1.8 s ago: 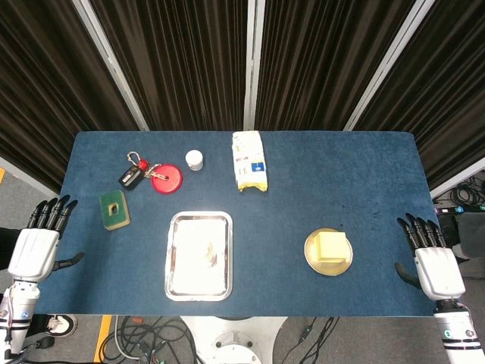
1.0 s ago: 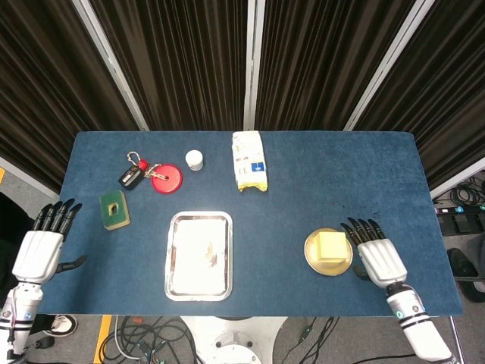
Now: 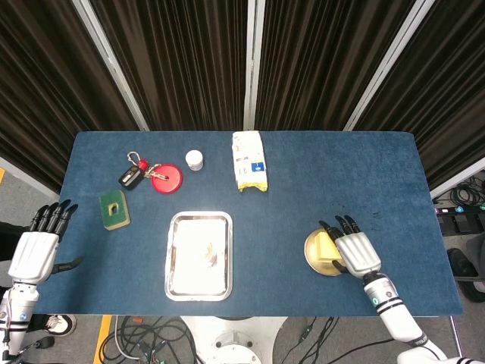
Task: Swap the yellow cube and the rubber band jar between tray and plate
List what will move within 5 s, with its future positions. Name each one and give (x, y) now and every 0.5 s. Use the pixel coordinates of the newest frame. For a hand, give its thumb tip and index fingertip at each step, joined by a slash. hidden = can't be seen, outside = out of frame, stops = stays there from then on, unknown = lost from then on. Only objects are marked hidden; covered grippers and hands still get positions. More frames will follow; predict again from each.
yellow cube: (330, 246) (314, 229) (280, 224) stops
clear rubber band jar: (202, 254) (202, 254) (202, 254) (202, 254) (202, 254) (202, 254) (202, 254) (202, 254) (205, 255) (213, 258) (238, 267)
left robot hand: (83, 258)/(78, 204) (83, 257)/(77, 204) (81, 259)/(74, 206) (83, 261)/(79, 207) (120, 262)/(127, 212) (155, 276)/(176, 229) (172, 276)/(196, 236) (189, 275)/(214, 243) (199, 273)/(221, 245) (208, 273)/(229, 249) (230, 282)/(255, 259)
right robot hand: (333, 262)/(319, 221) (321, 244)/(307, 212) (286, 237)/(269, 206) (286, 241)/(265, 199) (340, 226)/(333, 176) (371, 230)/(374, 177) (377, 229)/(383, 177) (383, 228)/(391, 176) (389, 228)/(398, 176) (393, 227)/(405, 174) (400, 223)/(415, 170)

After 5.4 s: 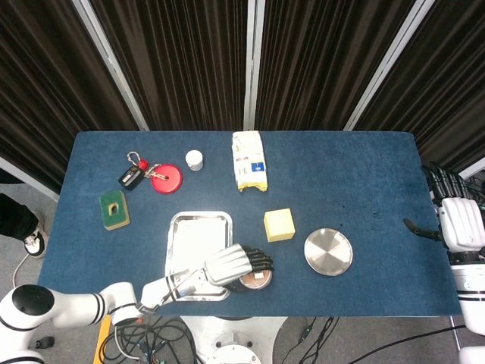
yellow cube: (279, 225) (279, 225) (279, 225) (279, 225) (279, 225) (279, 225) (279, 225) (279, 225) (279, 225) (280, 226) (265, 215)
clear rubber band jar: (256, 274) (264, 278) stops
left robot hand: (246, 288)/(273, 268) (254, 293)/(281, 274) (254, 295)/(285, 273) (239, 276)/(271, 248) (232, 249)/(262, 214) (246, 245)/(281, 210) (259, 248)/(295, 213) (267, 247)/(302, 211) (270, 243)/(302, 208) (273, 243)/(300, 215) (259, 231)/(282, 205)
right robot hand: (403, 219)/(422, 166) (416, 218)/(440, 163) (417, 218)/(441, 163) (418, 218)/(443, 164) (421, 218)/(447, 164) (426, 219)/(452, 166) (429, 220)/(456, 168) (430, 222)/(457, 171) (429, 223)/(456, 172) (429, 220)/(455, 168) (427, 219)/(453, 167)

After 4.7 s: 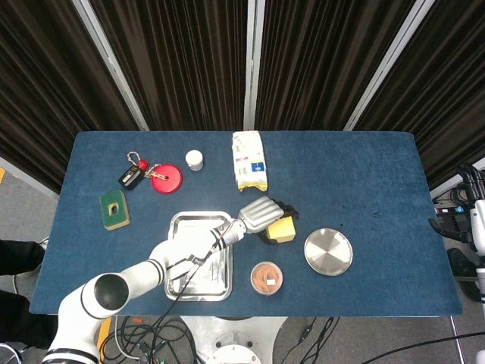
yellow cube: (280, 227) (255, 207) (214, 223) (206, 237) (202, 245) stops
clear rubber band jar: (267, 278) (267, 278) (267, 278) (267, 278) (267, 278) (267, 278) (267, 278) (267, 278) (267, 278) (266, 276) (314, 252)
left robot hand: (274, 243)/(298, 218) (249, 224)/(272, 197) (208, 241)/(229, 212) (200, 256)/(220, 221) (182, 257)/(201, 216) (136, 237)/(146, 191) (101, 234)/(103, 187) (95, 236)/(95, 188) (93, 236)/(93, 187) (95, 238)/(95, 190) (91, 242)/(88, 193)
right robot hand: (429, 219)/(455, 167) (425, 219)/(452, 167) (414, 222)/(435, 169) (410, 224)/(429, 171) (404, 226)/(419, 174) (373, 238)/(373, 186) (313, 274)/(287, 232) (286, 298)/(253, 260) (276, 300)/(244, 265) (273, 293)/(249, 266) (318, 268)/(303, 237)

